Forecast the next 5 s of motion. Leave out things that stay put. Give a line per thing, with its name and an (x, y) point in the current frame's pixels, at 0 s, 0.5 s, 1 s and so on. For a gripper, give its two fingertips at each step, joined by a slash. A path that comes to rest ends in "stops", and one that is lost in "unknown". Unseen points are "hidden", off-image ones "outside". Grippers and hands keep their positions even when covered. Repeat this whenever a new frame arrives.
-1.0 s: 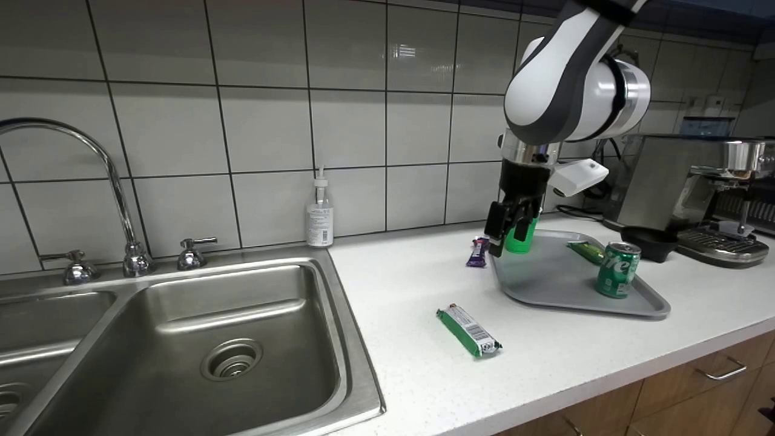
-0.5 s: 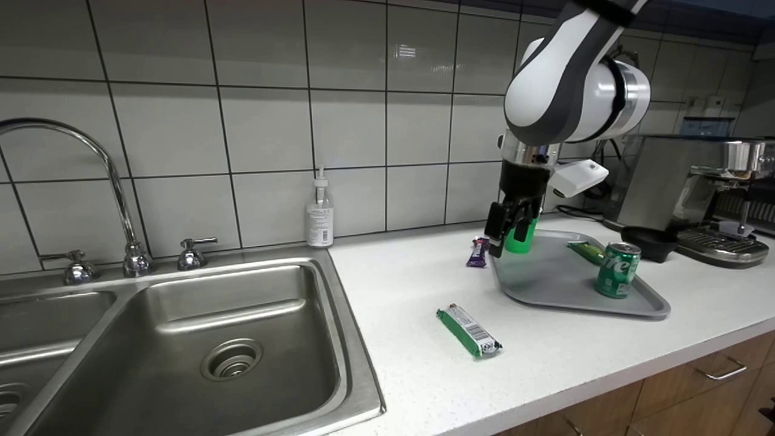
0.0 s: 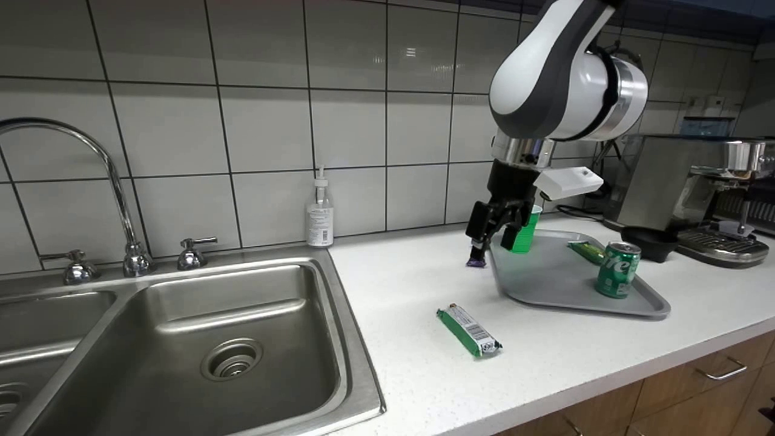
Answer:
green and white snack bar: (469, 331) (469, 331) (469, 331) (469, 331) (469, 331) (467, 332) (467, 327) (470, 307) (479, 280) (504, 260) (536, 254)
gripper: (503, 247)/(478, 259) (509, 260)/(480, 273) (500, 292)/(468, 309) (488, 308)/(454, 326) (480, 312)/(446, 331) (474, 318)/(446, 333) (468, 323)/(454, 331) (471, 313)/(457, 319) (483, 272)/(468, 277) (508, 253)/(491, 256) (542, 249)/(523, 250)

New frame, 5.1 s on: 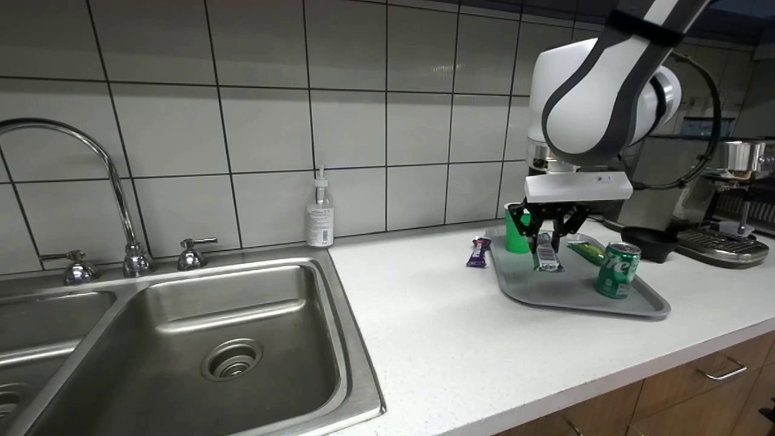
green and white snack bar: (545, 253) (561, 260) (559, 266) (555, 272) stops
gripper: (552, 250)/(534, 251) (569, 258)/(550, 259) (569, 264)/(552, 266) (566, 265)/(542, 268) (556, 236)/(515, 240) (547, 232)/(506, 237) (553, 238)/(509, 246) (577, 242)/(533, 252) (585, 236)/(540, 245) stops

